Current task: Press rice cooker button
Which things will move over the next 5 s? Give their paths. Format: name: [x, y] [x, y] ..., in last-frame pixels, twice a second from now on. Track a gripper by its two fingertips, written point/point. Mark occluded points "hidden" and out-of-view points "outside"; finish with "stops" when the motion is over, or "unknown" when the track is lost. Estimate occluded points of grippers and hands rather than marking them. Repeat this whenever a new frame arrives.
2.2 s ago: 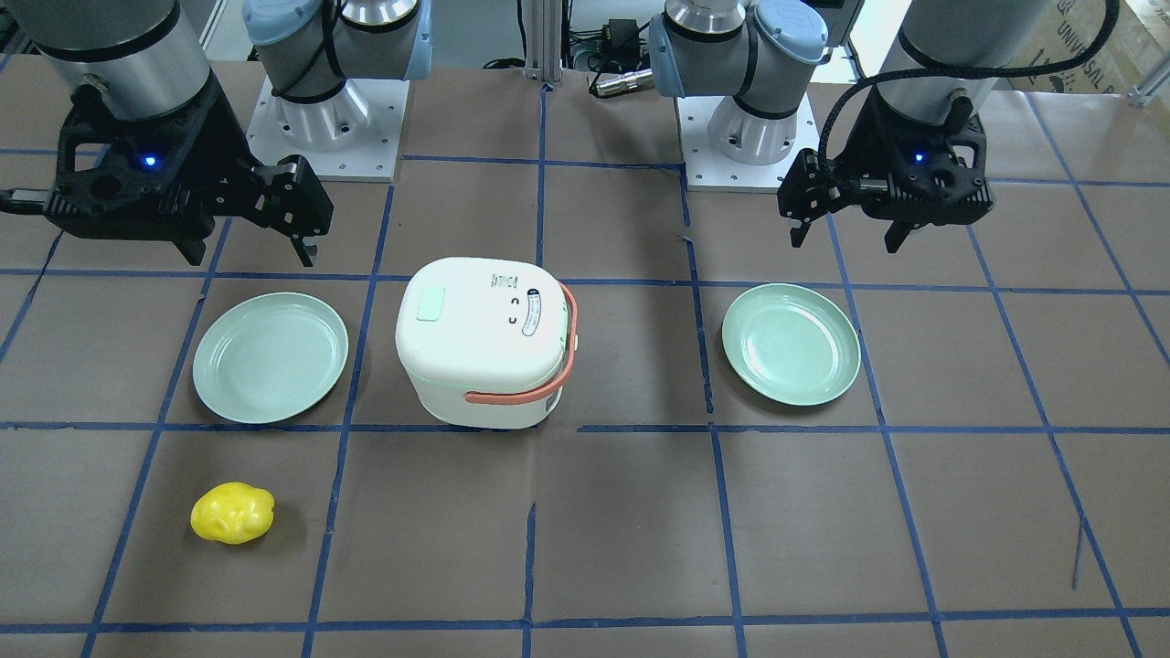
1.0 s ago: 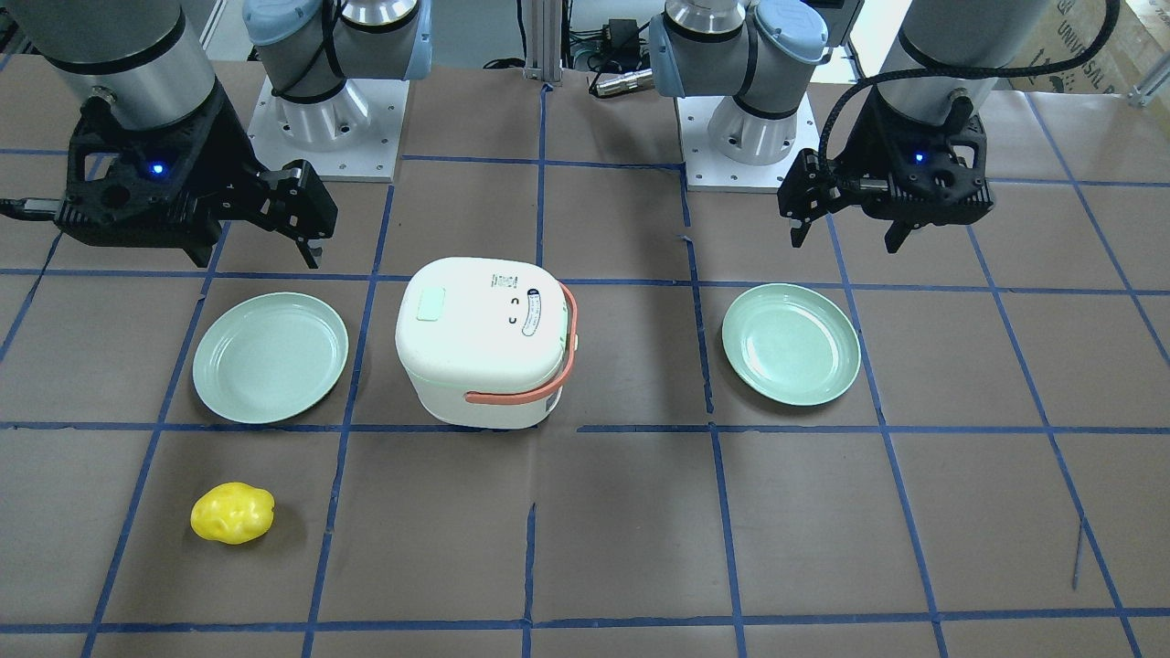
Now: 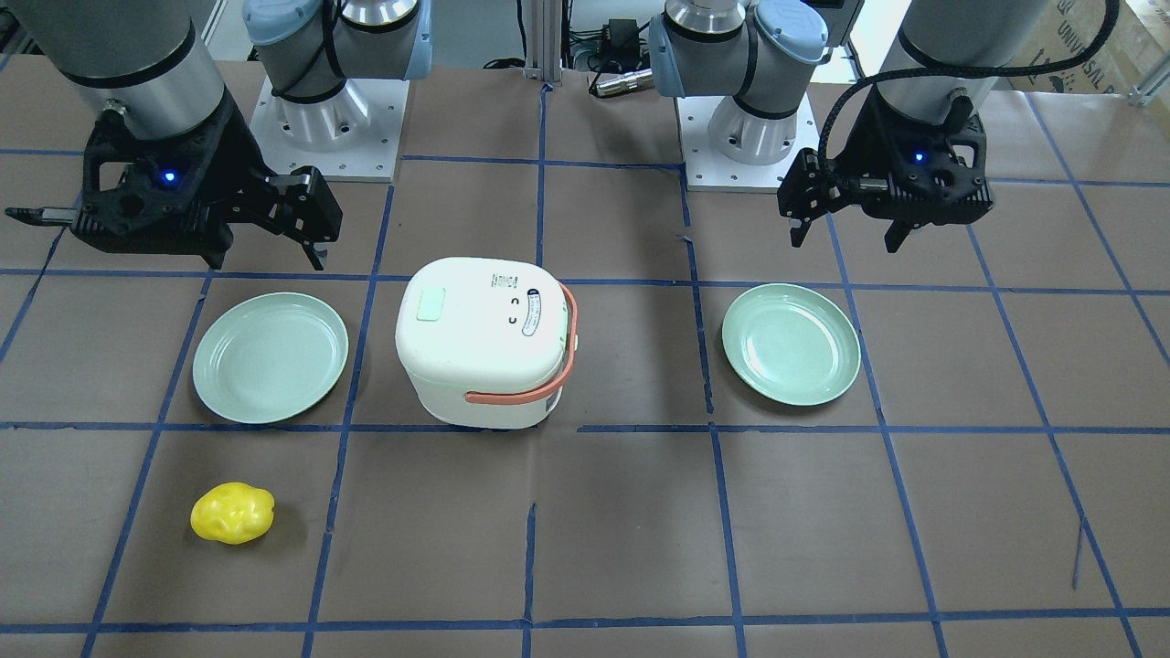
robot's right gripper: [321, 262]/[223, 260] [381, 269]/[356, 268] [405, 285]/[405, 285] [417, 292]/[416, 292] [430, 298]/[429, 298] [424, 303]/[423, 303] [425, 304]/[425, 304] [426, 308]/[425, 308] [427, 310]/[426, 310] [428, 314]/[427, 314] [429, 320]/[429, 320]

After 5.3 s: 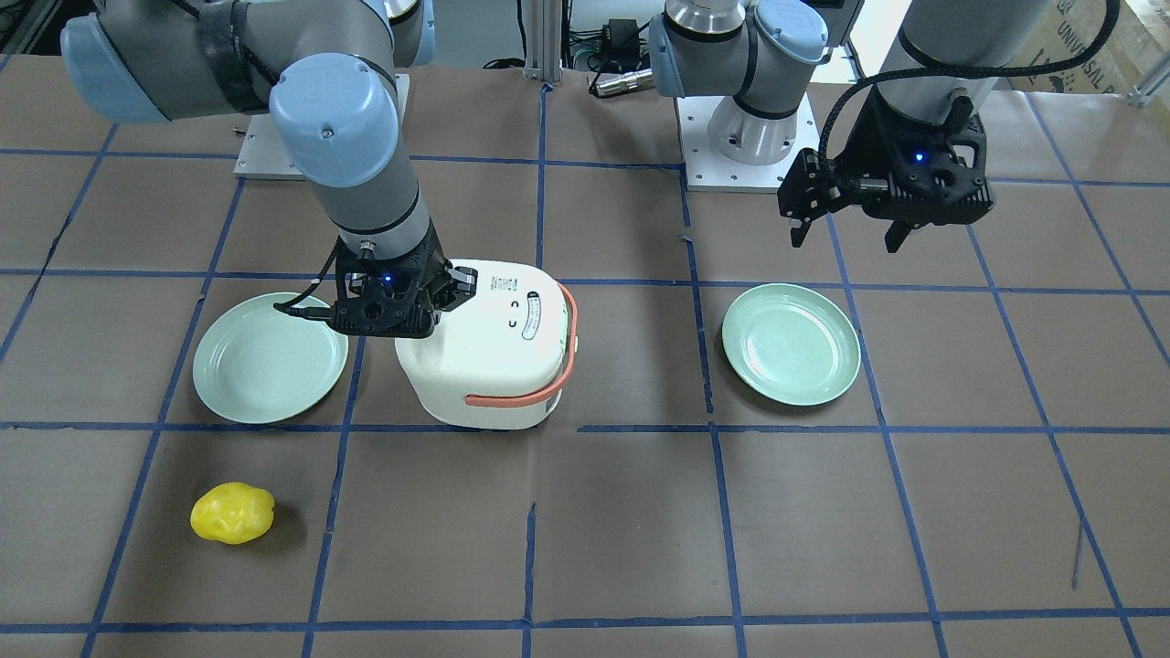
robot's right gripper: [429, 320]/[429, 320] [427, 313]/[426, 313] [408, 289]/[406, 289] [326, 258]/[317, 257] [309, 256]/[270, 252] [322, 259]/[228, 250] [317, 258]/[220, 253] [313, 263]/[216, 258] stops

